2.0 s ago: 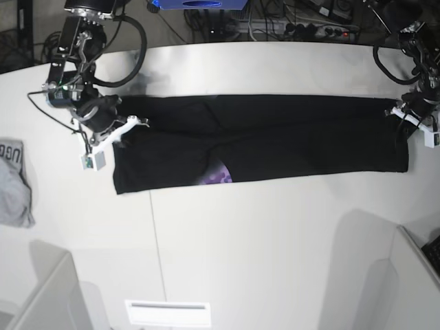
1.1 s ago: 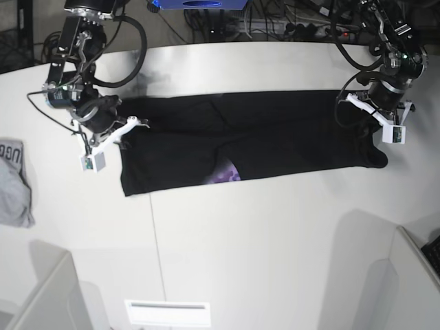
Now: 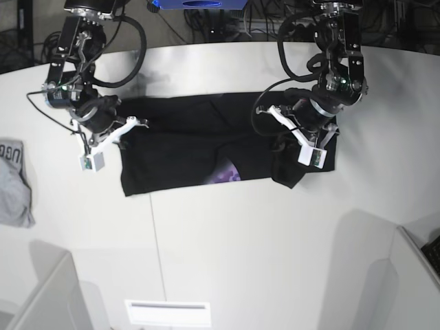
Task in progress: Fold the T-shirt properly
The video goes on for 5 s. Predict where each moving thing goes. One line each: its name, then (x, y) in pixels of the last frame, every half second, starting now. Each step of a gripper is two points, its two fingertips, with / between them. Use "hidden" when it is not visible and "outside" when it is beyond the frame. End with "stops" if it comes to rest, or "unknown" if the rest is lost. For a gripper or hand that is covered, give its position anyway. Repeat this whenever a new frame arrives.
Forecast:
robot's left gripper: (271, 150)/(268, 149) (257, 148)/(254, 147) (257, 147)/(254, 146) (250, 145)/(219, 134) (234, 149)/(222, 143) (282, 161)/(282, 161) (323, 153)/(323, 153) (408, 109)/(408, 109) (392, 105)/(392, 105) (352, 135)/(352, 135) (318, 147)/(317, 147)
robot's right gripper: (130, 151)/(130, 151) (130, 151)/(130, 151) (130, 152)/(130, 152) (130, 152)/(130, 152) (130, 153)/(130, 153) (133, 155)/(133, 155) (145, 157)/(143, 156) (121, 179)/(108, 168) (135, 166)/(120, 158) (143, 157)/(134, 155) (135, 155)/(133, 155)

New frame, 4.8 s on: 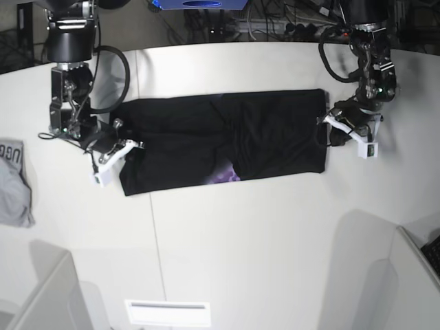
black printed T-shirt: (221, 139) (212, 141) (227, 141) (247, 140) (252, 139) (257, 138) stops
robot's left gripper: (332, 144)/(332, 144) (300, 149)/(300, 149) (300, 150)/(300, 150) (308, 147)/(308, 147) (310, 141)/(310, 140) (346, 125)/(345, 125) (386, 110)/(386, 110) (389, 110)/(389, 110) (389, 104)/(388, 104) (389, 105)/(388, 105) (366, 124)/(366, 124)
robot's right gripper: (138, 157)/(136, 157) (138, 165)/(137, 165) (185, 170)/(183, 170) (235, 166)/(233, 167) (270, 163)/(268, 163) (270, 165)/(268, 165) (274, 159)/(272, 159) (276, 154)/(274, 155) (291, 162)/(269, 163) (345, 137)/(324, 151) (240, 170)/(240, 170)

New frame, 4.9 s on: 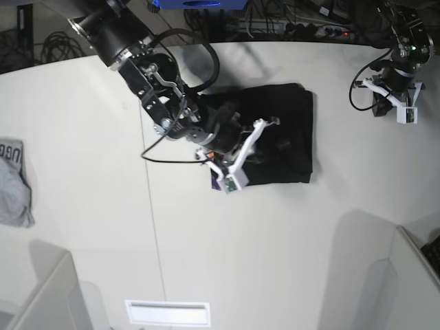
black printed T-shirt: (259, 135) (259, 135) (259, 135) (259, 135) (259, 135) (256, 135) (246, 125) (245, 122) (236, 113) (231, 107) (229, 105)
robot's left gripper: (376, 115)/(376, 115) (351, 137)/(331, 136) (333, 132)/(302, 132) (326, 136)/(296, 138) (318, 148)/(291, 154) (296, 148)/(293, 148) (278, 155)/(275, 153) (259, 158)/(258, 154) (239, 156)/(239, 152) (223, 144)/(223, 140) (220, 140)/(220, 137)
robot's right gripper: (269, 163)/(269, 163) (177, 172)/(177, 172) (173, 166)/(173, 166) (173, 163)/(173, 163) (172, 163)/(172, 163) (160, 158)/(160, 158) (108, 131)/(108, 131) (108, 107)/(108, 107) (113, 92)/(113, 92) stops

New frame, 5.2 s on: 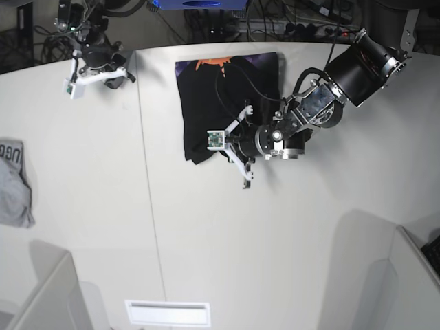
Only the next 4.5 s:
robot's left gripper: (220, 141)/(220, 137) (213, 165)/(214, 131) (224, 211)/(219, 171) (301, 188)/(300, 188) (318, 127)/(318, 127) (308, 70)/(308, 70) (302, 8)/(302, 8) outside (281, 2)/(281, 2) (282, 21)/(282, 21)
robot's right gripper: (113, 90)/(113, 90) (114, 92)/(114, 92) (114, 93)/(114, 93) (112, 105)/(112, 105) (119, 83)/(119, 83) (121, 31)/(121, 31) outside outside outside outside

